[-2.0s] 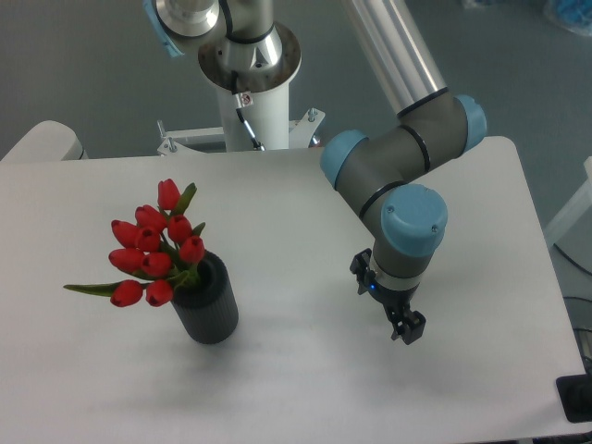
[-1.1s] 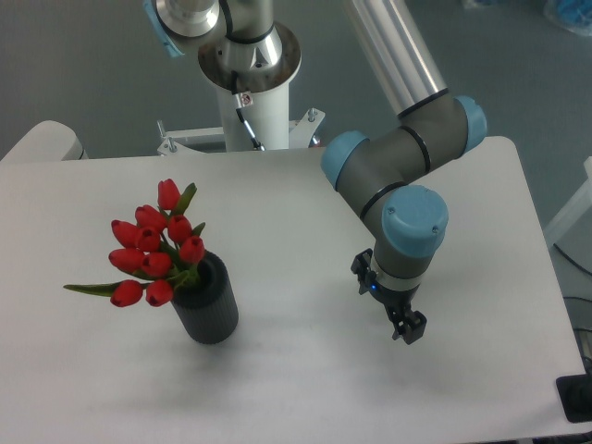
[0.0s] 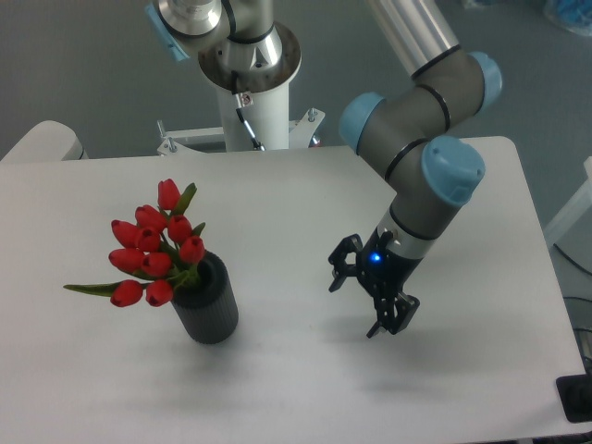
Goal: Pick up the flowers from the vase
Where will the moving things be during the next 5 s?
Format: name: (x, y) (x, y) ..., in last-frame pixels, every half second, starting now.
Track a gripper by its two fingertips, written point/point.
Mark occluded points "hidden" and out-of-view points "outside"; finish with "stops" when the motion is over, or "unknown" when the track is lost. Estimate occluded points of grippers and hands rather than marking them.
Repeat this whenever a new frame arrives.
red tulip bouquet: (157, 253) (157, 253) (157, 253) (157, 253) (158, 254) (159, 254) (157, 255) (146, 256) (154, 249) (168, 240) (188, 223)
gripper: (372, 331)/(336, 289) (323, 318)/(286, 275) (285, 305)/(247, 260) (239, 289)/(205, 242) (214, 287)/(183, 240) (191, 287)/(163, 238) (180, 289)/(154, 239) (164, 284)/(151, 258) (165, 279)/(157, 264) (176, 274)/(167, 259) (194, 257)/(183, 242)

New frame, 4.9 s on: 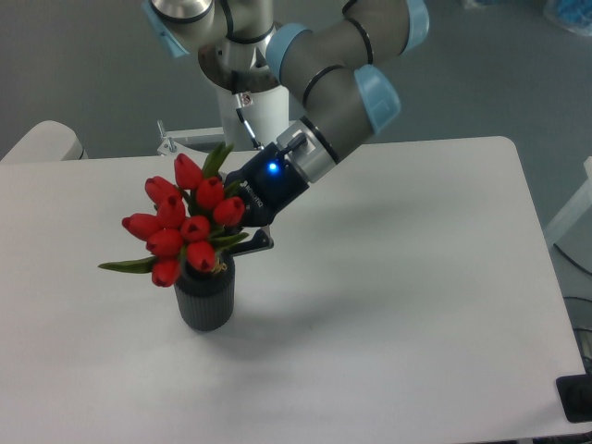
red tulip bouquet: (186, 225) (206, 210) (230, 198) (260, 184) (281, 178) (324, 179) (367, 180) (416, 213) (423, 256) (395, 298) (369, 306)
gripper: (193, 259)/(182, 244) (203, 250)/(190, 234) (220, 242)/(205, 226) (241, 231)/(225, 214) (252, 226)/(237, 209) (275, 211)/(257, 192) (309, 223)/(291, 205) (408, 250)/(391, 236) (401, 300)/(385, 293) (399, 312)/(383, 305) (379, 304)/(368, 298)

